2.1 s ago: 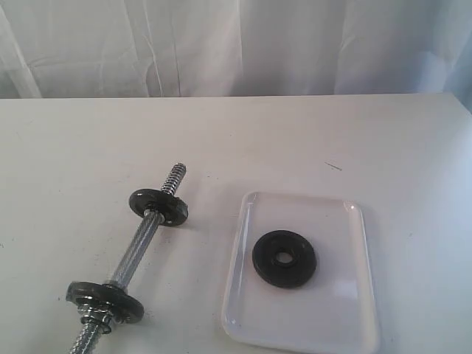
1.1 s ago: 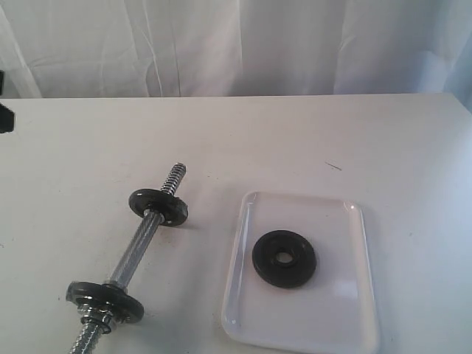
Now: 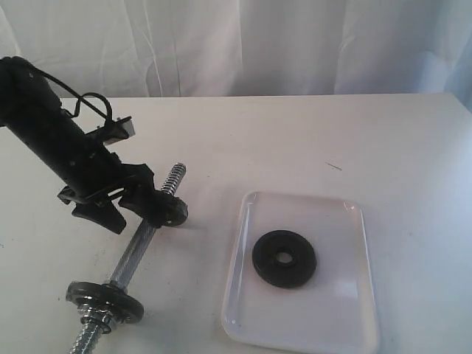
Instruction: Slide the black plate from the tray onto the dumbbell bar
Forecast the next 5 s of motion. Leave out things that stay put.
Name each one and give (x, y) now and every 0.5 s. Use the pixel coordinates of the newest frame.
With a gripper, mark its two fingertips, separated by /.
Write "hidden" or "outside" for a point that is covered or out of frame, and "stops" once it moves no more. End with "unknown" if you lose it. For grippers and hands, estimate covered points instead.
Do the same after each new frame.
chrome dumbbell bar with plates: (129, 260) (129, 260) (129, 260) (130, 260) (131, 260) (122, 258) (131, 246) (130, 253) (127, 263) (132, 271) (136, 274)
robot's left gripper: (123, 230)/(167, 218) (137, 246)/(181, 238) (139, 253)/(184, 245) (147, 257)/(180, 248) (154, 254)/(173, 251) (157, 250)/(173, 253) (166, 227)/(180, 232) (160, 234)/(173, 242) (163, 245)/(173, 256) (171, 254)/(179, 265) (176, 253)/(185, 265)

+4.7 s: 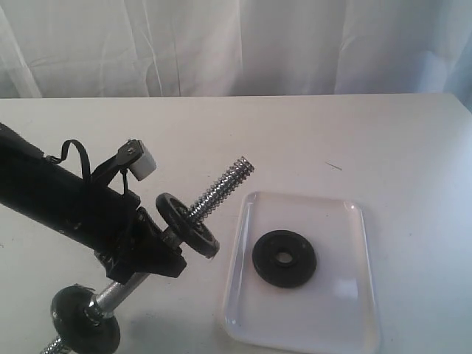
chrome dumbbell bar with plates: (136, 275) (136, 274) (139, 272) (142, 271) (144, 271) (144, 270) (143, 268) (141, 265) (137, 263) (131, 263) (131, 263)
robot's left gripper: (177, 257)/(185, 270) (176, 254)/(185, 265) (178, 254)/(187, 266) (185, 248)/(194, 259) (184, 248)/(193, 258) (184, 248)/(193, 258) (182, 245)/(192, 255) (178, 241)/(189, 250) (170, 237)/(182, 246) stops
robot's right gripper: outside outside outside outside (333, 146)/(379, 136) (311, 156)/(362, 157) (284, 190)/(338, 184) (268, 233)/(314, 207) (250, 237)/(296, 208) (252, 246)/(294, 208) (258, 268)/(298, 229)

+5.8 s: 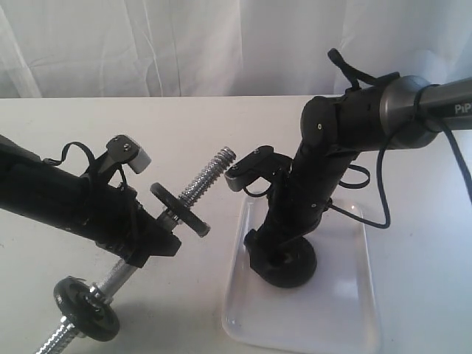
black weight plate: (284, 259) (284, 260) (284, 261) (284, 261) (284, 260) (287, 257) (294, 268) (299, 249) (294, 219) (296, 171) (289, 170)
robot's right gripper: (256, 271)/(294, 228) (257, 286)/(294, 239) (263, 291)/(299, 244) (264, 287)/(302, 241) (266, 289)/(303, 243) (269, 285)/(308, 246) (270, 292)/(312, 255) (273, 266)/(321, 238) (262, 226)/(312, 221) (272, 170)/(311, 184) (266, 160)/(299, 180)

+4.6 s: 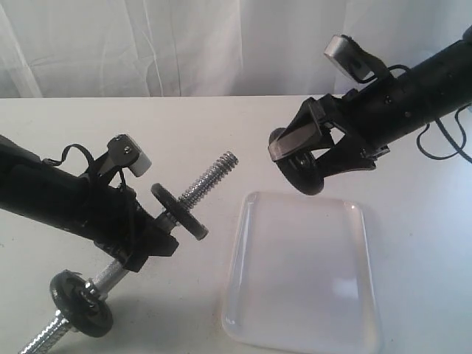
black weight plate: (296, 161) (288, 172) (282, 151) (282, 152) (265, 164) (268, 161) (260, 165) (256, 169) (255, 174) (254, 174) (259, 164)
robot's left gripper: (166, 235)/(177, 247) (170, 241)/(180, 255) (172, 244)/(181, 258) stops
robot's right gripper: (271, 156)/(308, 173) (264, 164)/(297, 184) (260, 140)/(292, 165) (259, 137)/(293, 169) (240, 148)/(278, 181) (242, 143)/(282, 177) (230, 149)/(271, 182) (229, 153)/(272, 187) (227, 160)/(266, 192) (227, 158)/(265, 191) (234, 144)/(270, 180)

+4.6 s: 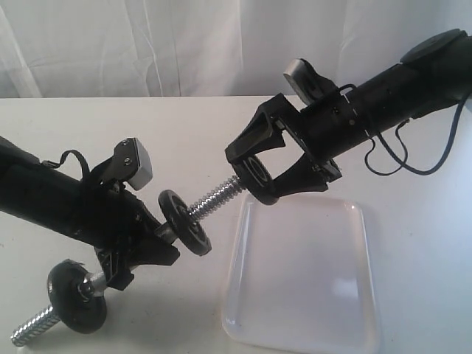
chrome dumbbell bar with plates: (129, 261) (131, 259) (132, 257) (131, 256) (131, 255) (131, 254) (131, 250) (133, 245) stops
black weight plate: (254, 174) (261, 161) (265, 154) (265, 169) (259, 174) (251, 176) (242, 180) (234, 175) (235, 175) (226, 186) (198, 209)
robot's left gripper: (173, 242)/(179, 260) (174, 242)/(180, 260) (173, 238)/(179, 256) (173, 237)/(179, 254) (173, 236)/(179, 254) (173, 235)/(180, 253) (174, 231)/(180, 249) (175, 226)/(182, 243) (175, 225)/(182, 242) (178, 232)/(184, 250) (173, 227)/(180, 245)
robot's right gripper: (227, 157)/(265, 191) (234, 144)/(270, 180) (240, 132)/(276, 167) (242, 155)/(278, 192) (228, 155)/(265, 191) (226, 156)/(262, 190) (217, 160)/(249, 197) (211, 157)/(241, 190) (211, 154)/(242, 187) (205, 125)/(235, 169) (233, 84)/(260, 127)

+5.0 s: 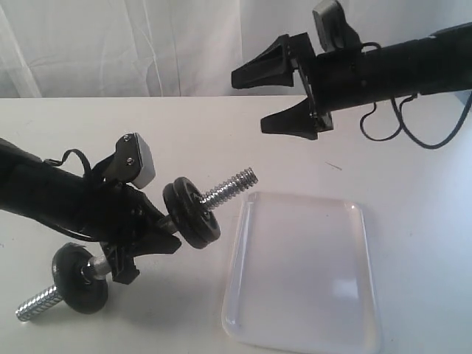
chrome dumbbell bar with plates: (134, 246) (132, 229) (137, 215) (150, 221) (159, 222) (161, 224) (162, 227) stops
black weight plate: (198, 209) (182, 178) (168, 151) (176, 157) (180, 163) (182, 169) (186, 174) stops
robot's left gripper: (173, 227)/(180, 245) (159, 199)/(173, 208) (158, 179)/(175, 180) (166, 202)/(183, 199) (170, 196)/(189, 191) (174, 204)/(192, 199) (175, 210)/(193, 205) stops
robot's right gripper: (233, 84)/(260, 127) (284, 143)/(284, 143) (313, 159)/(313, 159) (328, 196)/(328, 196) (332, 218)/(332, 218) (332, 216)/(332, 216) (332, 215)/(333, 215) (332, 215)/(332, 215) (333, 216)/(334, 216) (338, 215)/(338, 215) (375, 210)/(375, 210)

